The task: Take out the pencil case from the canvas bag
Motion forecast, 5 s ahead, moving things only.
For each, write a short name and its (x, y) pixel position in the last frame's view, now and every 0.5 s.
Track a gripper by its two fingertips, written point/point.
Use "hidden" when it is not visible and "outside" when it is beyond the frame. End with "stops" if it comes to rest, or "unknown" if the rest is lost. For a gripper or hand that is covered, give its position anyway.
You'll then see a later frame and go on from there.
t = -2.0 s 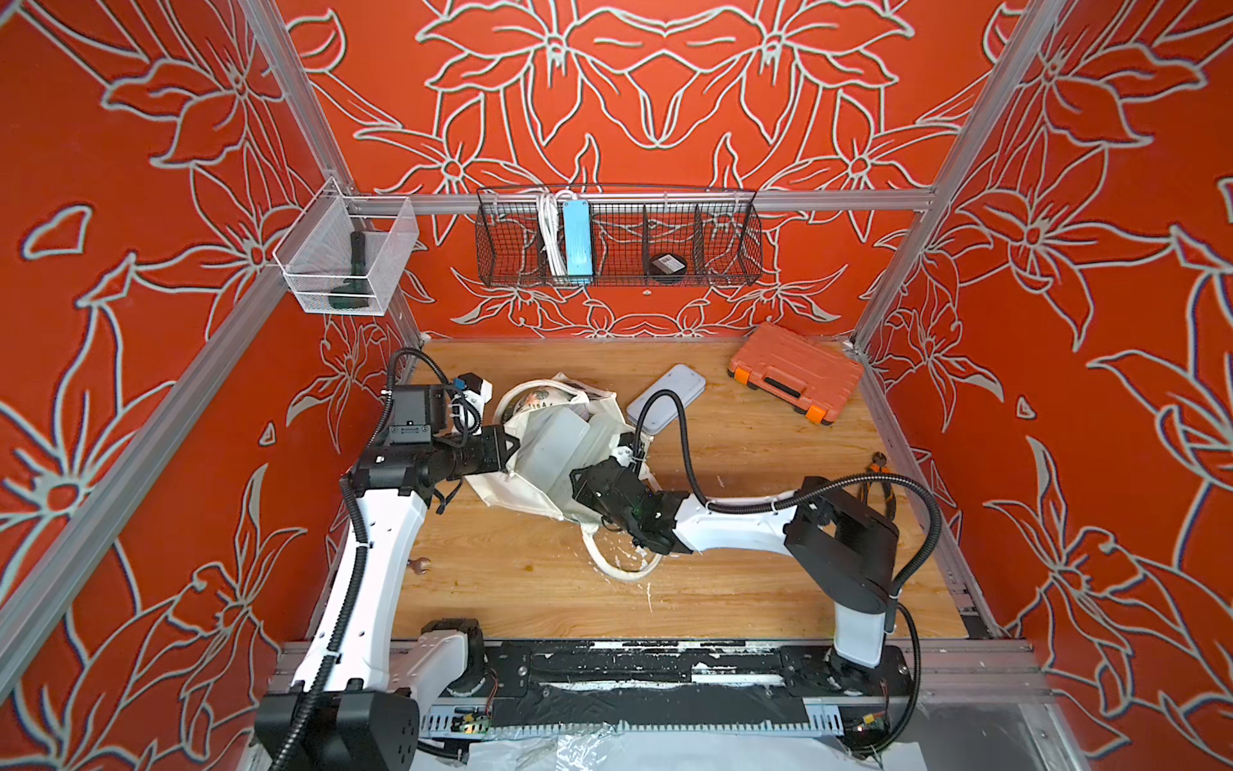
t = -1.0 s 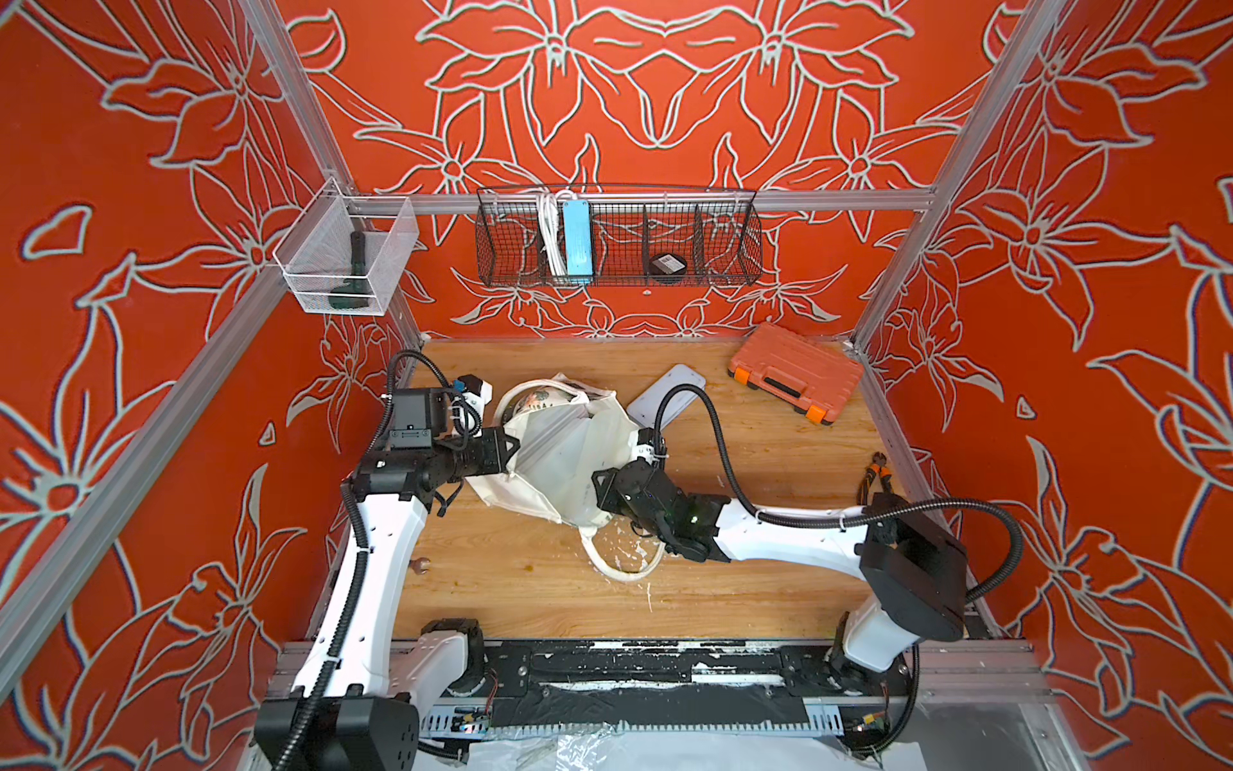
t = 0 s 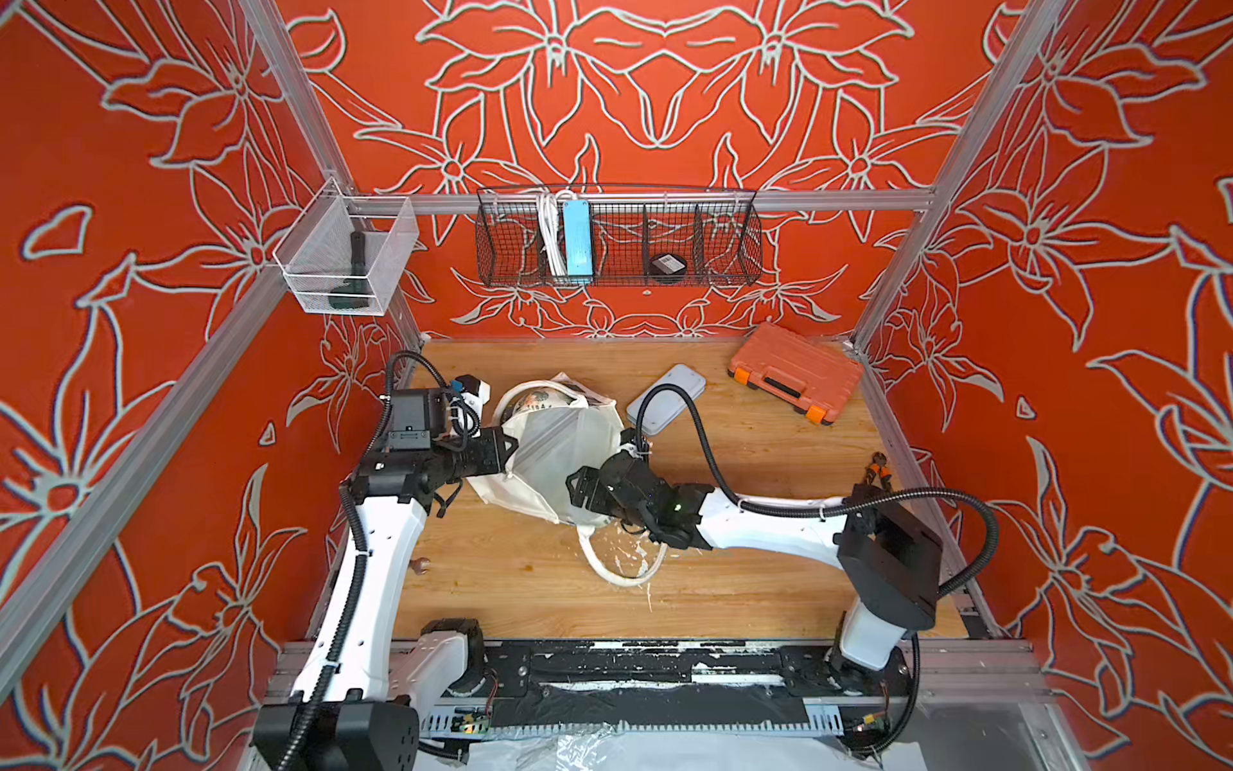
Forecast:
translucent rounded pencil case: (566, 455) (566, 455) (569, 456) (583, 458) (598, 459) (609, 454) (636, 443) (669, 433) (701, 426) (719, 429) (721, 437)
robot's right gripper: (567, 481)/(604, 491) (564, 486)/(606, 497) (564, 491)/(595, 501) (572, 494)/(603, 501) (579, 504)/(611, 507) (589, 508)/(621, 506) (613, 500)/(645, 498) (644, 485)/(678, 485) (673, 470)/(709, 476) (691, 466)/(729, 476) (695, 463)/(731, 477)

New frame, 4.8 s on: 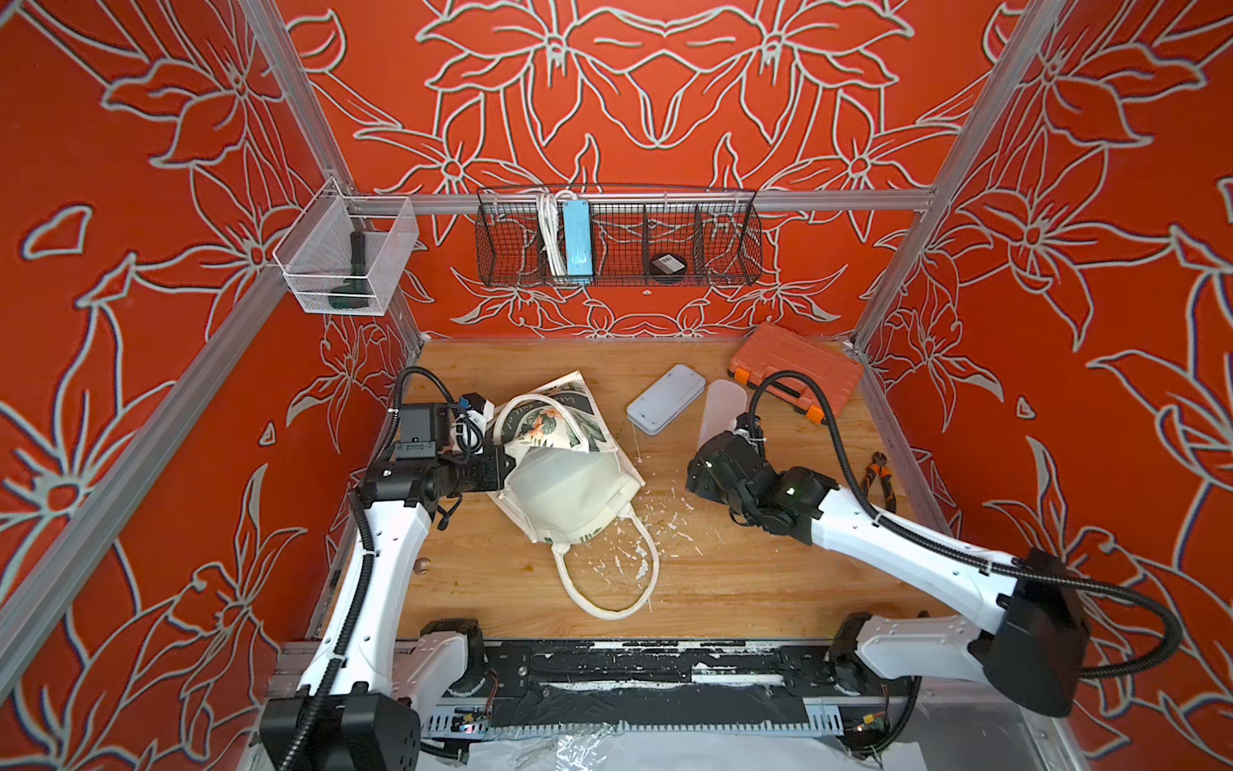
robot's right gripper: (692, 465)/(728, 477) (697, 462)/(732, 478) (684, 447)/(715, 466) (682, 448)/(710, 471) (678, 443)/(706, 469) (670, 438)/(703, 468) (672, 435)/(706, 463) (678, 448)/(714, 476) (651, 468)/(691, 487) (627, 492)/(667, 499) (601, 518)/(639, 515)

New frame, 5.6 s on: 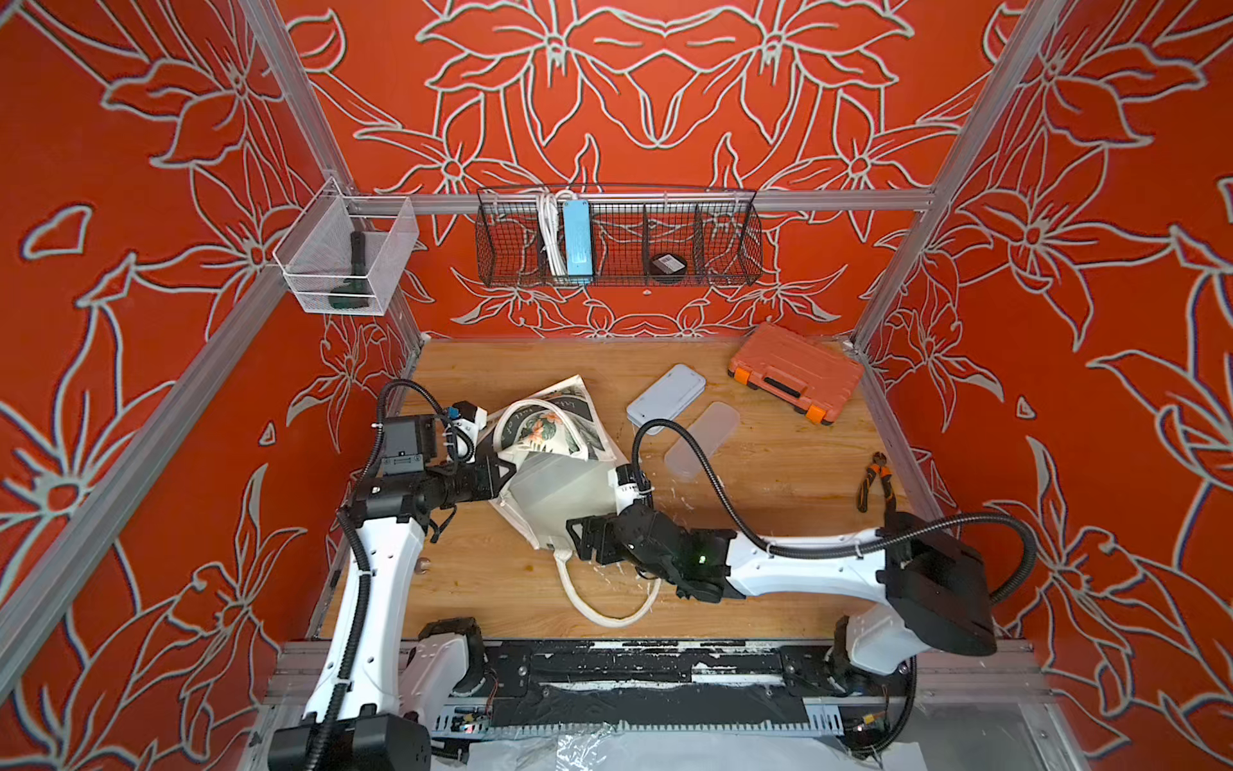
robot's right gripper: (567, 526)/(605, 520) (549, 522)/(588, 520) (537, 510)/(577, 512) (541, 503)/(581, 508) (540, 496)/(579, 504) (538, 486)/(574, 499) (539, 480)/(572, 498) (538, 464)/(562, 488) (544, 458)/(563, 480) (545, 462)/(566, 478) (549, 469)/(573, 479)

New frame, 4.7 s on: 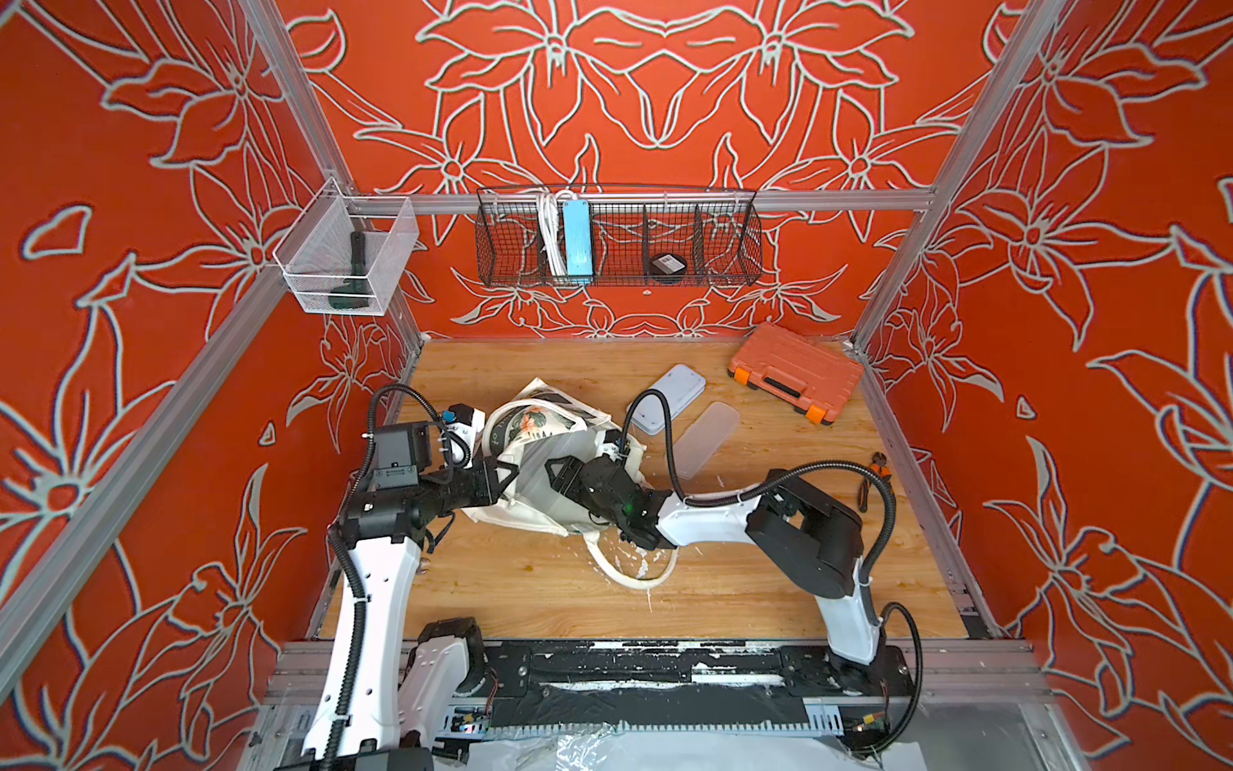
translucent rectangular pencil case: (564, 466) (573, 468) (584, 468) (605, 469) (629, 469) (667, 462) (705, 459) (740, 461) (760, 472) (764, 471) (766, 463)
robot's right gripper: (547, 465)/(569, 478) (551, 472)/(577, 480) (564, 478)/(592, 484) (586, 481)/(614, 486) (610, 477)/(639, 482) (647, 467)/(679, 472) (693, 456)/(725, 464) (725, 462)/(759, 473) (747, 468)/(782, 483) (753, 462)/(785, 481) (755, 450)/(785, 470)

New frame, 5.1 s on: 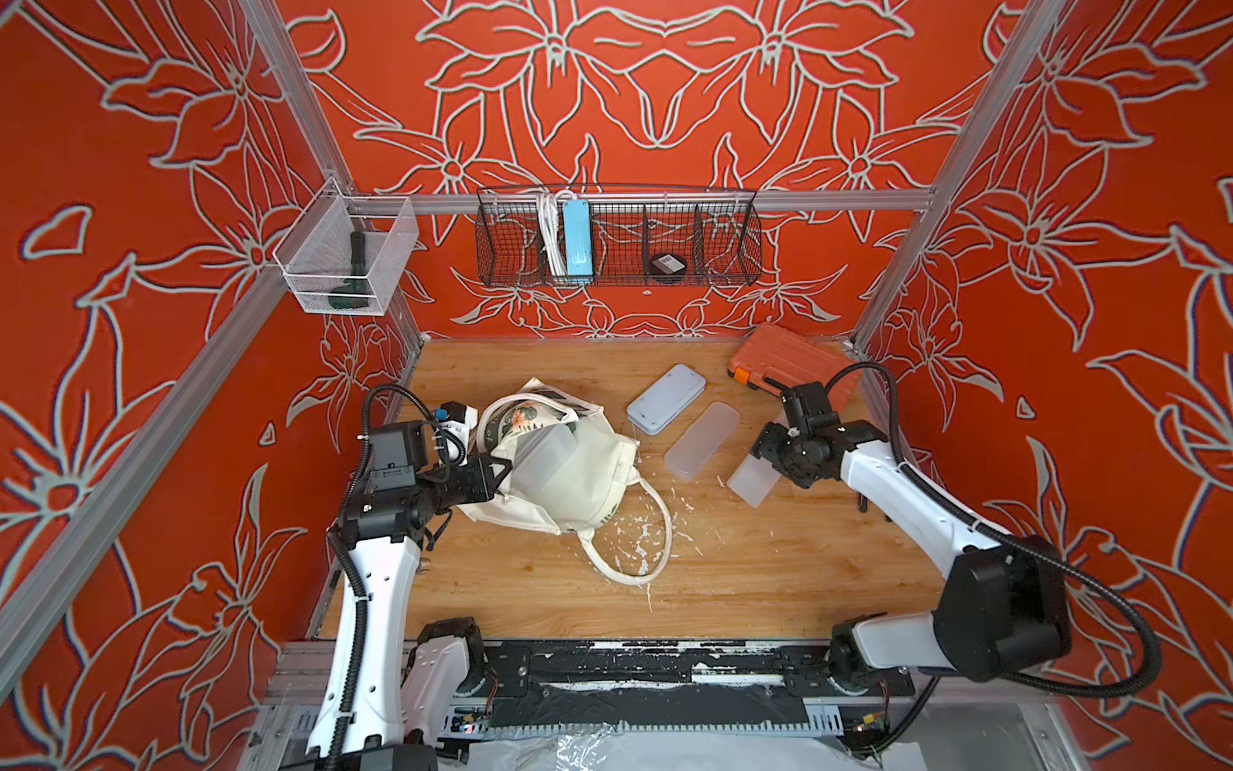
robot's right gripper: (756, 448)/(786, 469) (748, 449)/(778, 467) (740, 442)/(771, 461) (738, 443)/(773, 464) (744, 442)/(783, 467) (753, 435)/(792, 464) (740, 433)/(782, 458) (712, 442)/(754, 456) (675, 452)/(716, 452) (617, 490)/(661, 477) (576, 503)/(620, 486)

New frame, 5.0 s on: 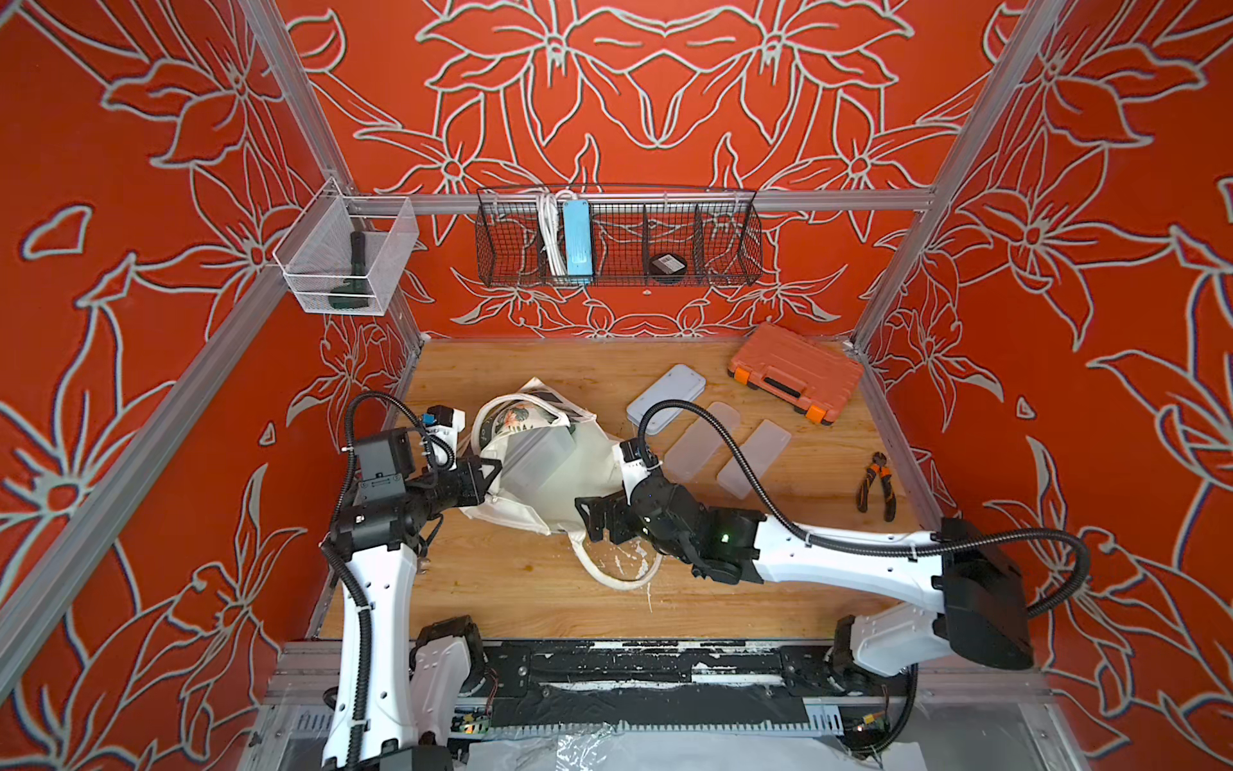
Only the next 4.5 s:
translucent grey pencil case: (539, 457) (540, 460) (541, 463) (541, 466) (541, 470) hidden hidden (561, 465) (574, 463) (584, 461)
robot's left gripper: (496, 465)/(499, 465) (496, 467)/(499, 467) (498, 470)/(501, 469) (498, 468)/(502, 467) (505, 481)/(509, 481) (512, 487)/(515, 489) (519, 494)/(522, 495) (525, 490)/(527, 491) (523, 484)/(526, 484) (520, 480)/(523, 481)
robot's right gripper: (576, 503)/(620, 486) (551, 515)/(591, 499) (537, 518)/(577, 507) (528, 505)/(568, 506) (522, 497)/(560, 509) (532, 468)/(561, 494) (523, 469)/(544, 491) (540, 468)/(564, 481) (554, 468)/(581, 473) (561, 465)/(588, 467)

